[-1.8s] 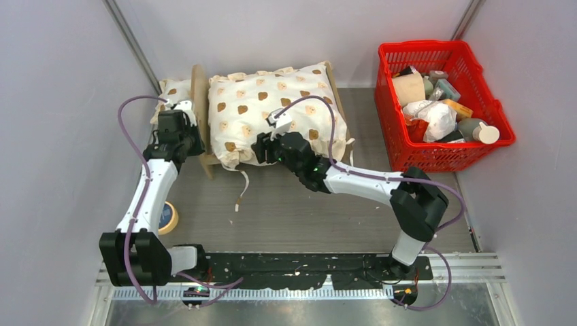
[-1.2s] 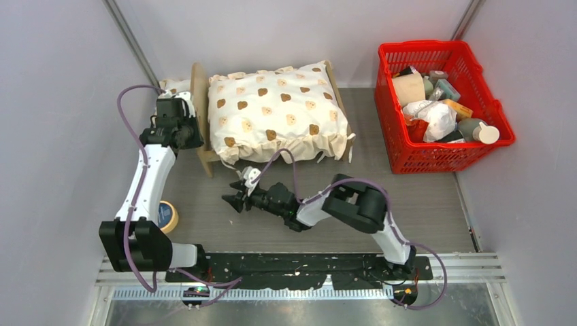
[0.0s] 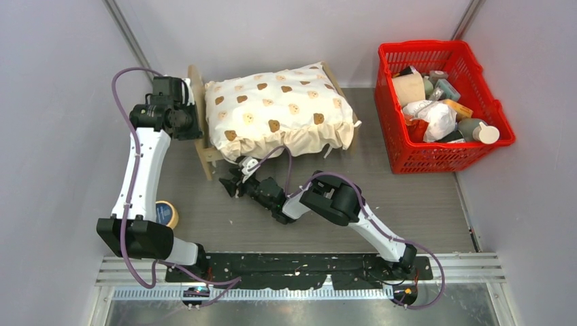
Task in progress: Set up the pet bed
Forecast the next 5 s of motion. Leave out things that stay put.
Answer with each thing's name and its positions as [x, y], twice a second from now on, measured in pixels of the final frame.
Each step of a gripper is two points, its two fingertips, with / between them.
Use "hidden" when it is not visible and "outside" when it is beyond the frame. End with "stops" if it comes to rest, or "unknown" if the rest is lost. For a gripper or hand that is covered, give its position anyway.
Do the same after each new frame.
robot's left gripper: [199, 135]/[202, 135] [199, 132]/[202, 131] [199, 131]/[202, 130] [203, 138]/[206, 138] [211, 146]/[214, 145] [206, 150]/[216, 147] [225, 183]/[236, 177] [231, 186]/[231, 186] stops
robot's right gripper: [219, 179]/[228, 170] [209, 171]/[220, 162] [212, 164]/[213, 163] [231, 186]/[231, 185] [230, 190]/[231, 190] [226, 193]/[227, 192] [226, 192]/[226, 192] [239, 192]/[246, 189] [247, 175]/[255, 174] [247, 180]/[248, 180] [235, 163]/[235, 163]

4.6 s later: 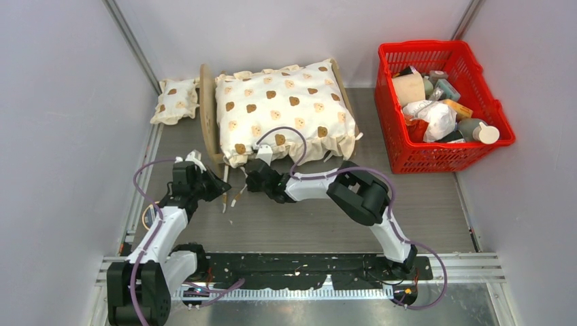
robot's left gripper: [229, 186]/[229, 186] [230, 185]/[230, 185] [231, 186]/[231, 186] [230, 180]/[230, 180] [226, 183]/[226, 183] [225, 184]/[225, 184] [227, 188]/[227, 188] [229, 185]/[229, 185] [224, 179]/[224, 179] [214, 171]/[214, 171] [225, 178]/[225, 178]
robot's right gripper: [247, 181]/[247, 181] [224, 151]/[224, 151] [218, 166]/[225, 166] [243, 176]/[249, 175] [245, 193]/[253, 190] [248, 202]/[251, 201] [240, 177]/[240, 177] [196, 150]/[200, 150] [222, 174]/[231, 172] [235, 183]/[244, 180] [219, 192]/[229, 189]

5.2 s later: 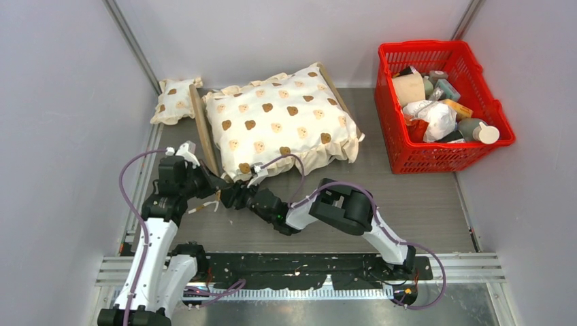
robot's left gripper: [224, 181]/[224, 181] [219, 174]/[219, 174] [222, 163]/[222, 163] [220, 171]/[220, 171] [220, 174]/[220, 174] [220, 174]/[220, 174] [220, 177]/[220, 177] [224, 179]/[224, 179] [225, 187]/[225, 187] [224, 187]/[224, 187] [219, 191]/[223, 189]
robot's right gripper: [217, 191]/[227, 188] [218, 188]/[222, 188] [222, 180]/[222, 180] [228, 184]/[228, 184] [219, 194]/[226, 190] [219, 196]/[219, 196] [235, 207]/[235, 207] [252, 206]/[255, 203] [243, 208]/[248, 203] [241, 228]/[249, 220] [253, 222]/[253, 221]

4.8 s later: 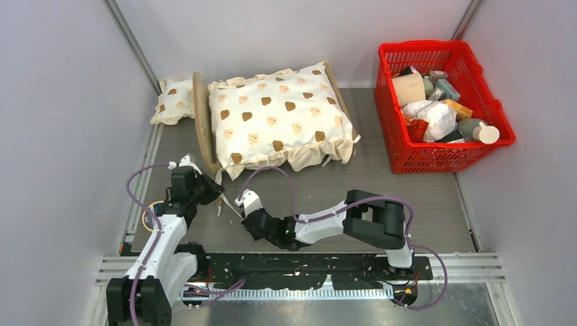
robot's left gripper: [222, 188]/[222, 188] [209, 180]/[215, 178] [222, 180]/[228, 181] [231, 179]/[237, 183] [238, 179]/[238, 179] [237, 181]/[237, 181] [236, 179]/[236, 179] [234, 179]/[234, 179] [232, 180]/[236, 178] [216, 178]/[221, 176] [220, 179]/[226, 177]
robot's right gripper: [249, 222]/[249, 222] [249, 201]/[249, 201] [241, 183]/[241, 183] [238, 181]/[238, 181] [243, 187]/[250, 179] [238, 181]/[244, 173] [234, 188]/[241, 179] [229, 188]/[236, 178] [235, 183]/[235, 183] stops

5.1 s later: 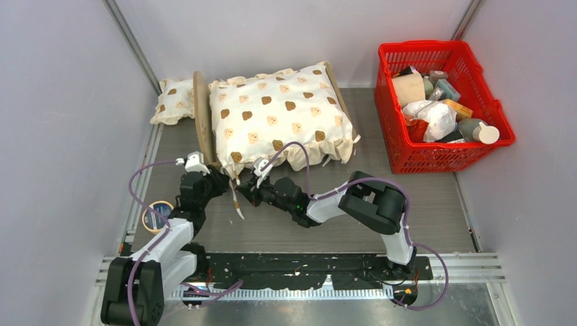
robot's left gripper: [221, 178]/[227, 176] [222, 171]/[222, 171] [220, 179]/[220, 179] [220, 180]/[220, 180] [222, 183]/[222, 183] [220, 187]/[227, 185] [202, 173]/[212, 167] [206, 173]/[214, 166] [207, 173]/[215, 165] [212, 169]/[218, 163] [212, 171]/[217, 164]
robot's right gripper: [237, 187]/[237, 187] [235, 191]/[235, 190] [231, 187]/[231, 187] [237, 196]/[238, 196] [234, 192]/[234, 192] [227, 182]/[227, 182] [226, 178]/[226, 178] [226, 181]/[226, 181] stops

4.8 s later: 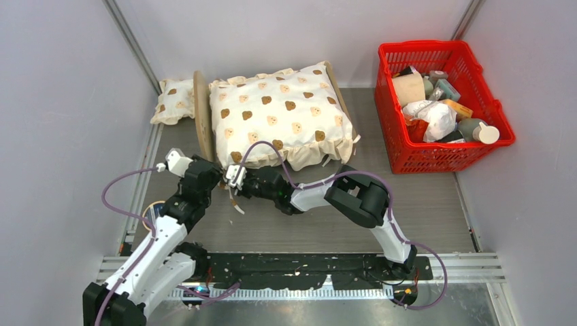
robot's left gripper: [211, 170]/[216, 164] [212, 170]/[218, 163] [213, 170]/[218, 164] [214, 170]/[218, 165] [214, 168]/[218, 164] [215, 163]/[219, 159] [216, 163]/[220, 158] [213, 169]/[218, 165] [215, 170]/[221, 168] [224, 166]/[224, 166] [224, 171]/[224, 171]
robot's right gripper: [227, 183]/[227, 183] [229, 182]/[229, 182] [231, 180]/[231, 179] [231, 177]/[231, 177] [233, 176]/[233, 176] [235, 174]/[235, 173] [229, 174]/[229, 174] stops

